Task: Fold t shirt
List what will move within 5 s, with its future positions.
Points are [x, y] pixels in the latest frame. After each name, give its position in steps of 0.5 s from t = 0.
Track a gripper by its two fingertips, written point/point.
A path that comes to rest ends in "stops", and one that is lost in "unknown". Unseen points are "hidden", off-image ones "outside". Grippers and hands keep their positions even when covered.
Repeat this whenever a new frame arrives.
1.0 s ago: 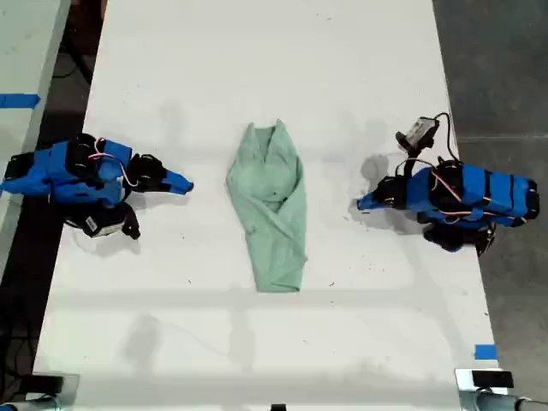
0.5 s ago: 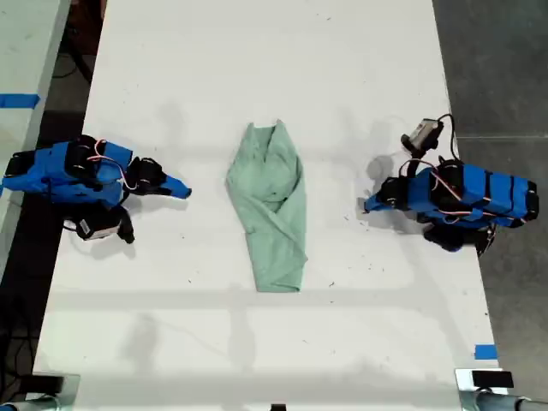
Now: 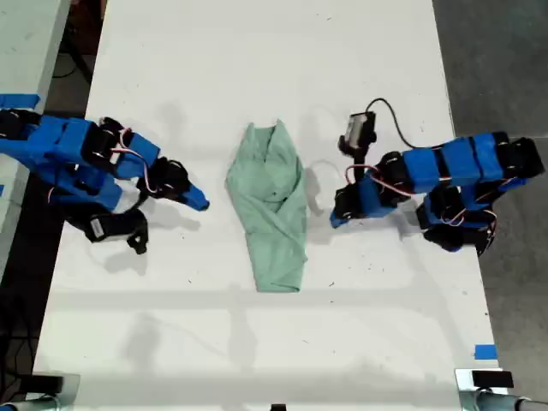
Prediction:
light green t-shirt: [270, 205] [270, 205] [269, 205] [267, 206] [262, 218] [263, 193] [262, 187] stops
robot's left gripper: [207, 207]/[208, 207] [250, 265]/[259, 268] [262, 275]/[264, 276] [262, 275]/[263, 276] [249, 288]/[249, 288] [254, 196]/[254, 196] [245, 135]/[256, 133] [191, 106]/[191, 106] [184, 199]/[184, 199] [180, 207]/[180, 207] [183, 208]/[184, 208]
robot's right gripper: [333, 219]/[334, 219] [301, 265]/[305, 264] [302, 276]/[316, 271] [292, 275]/[303, 272] [280, 284]/[282, 284] [271, 191]/[273, 191] [284, 141]/[303, 144] [348, 143]/[350, 144] [363, 210]/[365, 210] [369, 217]/[371, 217] [370, 227]/[373, 226]

